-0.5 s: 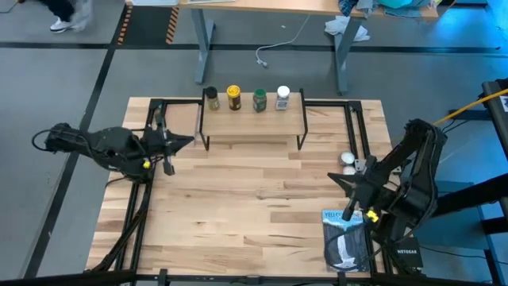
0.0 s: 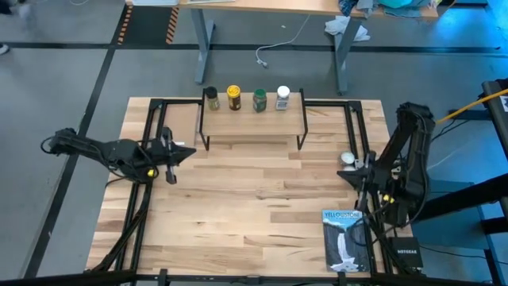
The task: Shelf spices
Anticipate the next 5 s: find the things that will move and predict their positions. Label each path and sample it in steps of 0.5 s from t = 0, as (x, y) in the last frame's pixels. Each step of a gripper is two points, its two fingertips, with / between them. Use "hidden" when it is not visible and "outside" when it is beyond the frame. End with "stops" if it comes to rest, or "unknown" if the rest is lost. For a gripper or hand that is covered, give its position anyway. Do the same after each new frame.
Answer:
robot's left gripper: (197, 151)/(197, 151) (207, 155)/(207, 155) (213, 151)/(213, 151) (213, 148)/(213, 148) (207, 141)/(207, 141) (192, 136)/(192, 136) (191, 136)/(191, 136) stops
robot's right gripper: (337, 173)/(337, 173) (336, 172)/(336, 172) (328, 184)/(328, 184) (293, 174)/(293, 174) (289, 151)/(289, 151) (325, 150)/(325, 150) (324, 153)/(324, 153) (312, 150)/(312, 150) (308, 147)/(308, 147) (325, 144)/(325, 144) (322, 149)/(322, 149)

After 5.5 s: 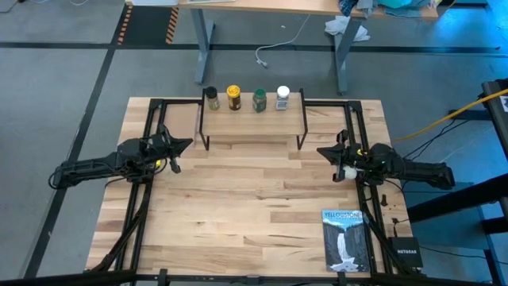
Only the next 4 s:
robot's left gripper: (194, 141)/(194, 141) (197, 147)/(197, 147) (198, 155)/(198, 155) (201, 158)/(201, 158) stops

